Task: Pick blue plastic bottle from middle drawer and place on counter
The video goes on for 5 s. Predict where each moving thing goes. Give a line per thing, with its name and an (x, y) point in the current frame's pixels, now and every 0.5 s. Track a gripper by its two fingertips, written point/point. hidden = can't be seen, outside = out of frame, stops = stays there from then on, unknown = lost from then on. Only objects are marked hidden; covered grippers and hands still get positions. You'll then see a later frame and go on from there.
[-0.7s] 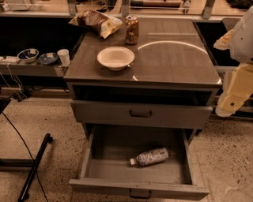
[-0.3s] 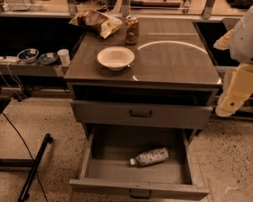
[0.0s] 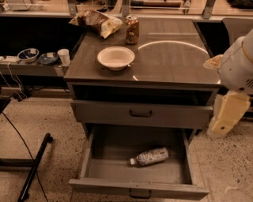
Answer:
robot gripper with yellow fingers: (204, 65)/(212, 136) (192, 94)/(208, 165) (184, 116)/(199, 181) (178, 132)/(192, 188) (175, 141)/(190, 195) (165, 140)/(180, 189) (155, 140)/(171, 183) (148, 140)/(163, 178) (146, 143)/(158, 175) (145, 149)/(153, 172) (148, 153)/(152, 170)

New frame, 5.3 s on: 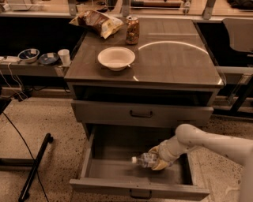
clear plastic bottle with blue label: (153, 160) (158, 156) (178, 141) (195, 115) (196, 79) (168, 62) (151, 60) (154, 61) stops
robot gripper with yellow fingers: (149, 153)/(153, 169) (153, 148)/(160, 168) (173, 131)/(182, 154) (188, 105)/(198, 129) (186, 71)/(195, 93) (159, 53)/(169, 73) (143, 53)/(153, 71) (147, 54)/(154, 71) (149, 53)/(155, 70) (151, 43)/(162, 67) (154, 32)/(169, 64)

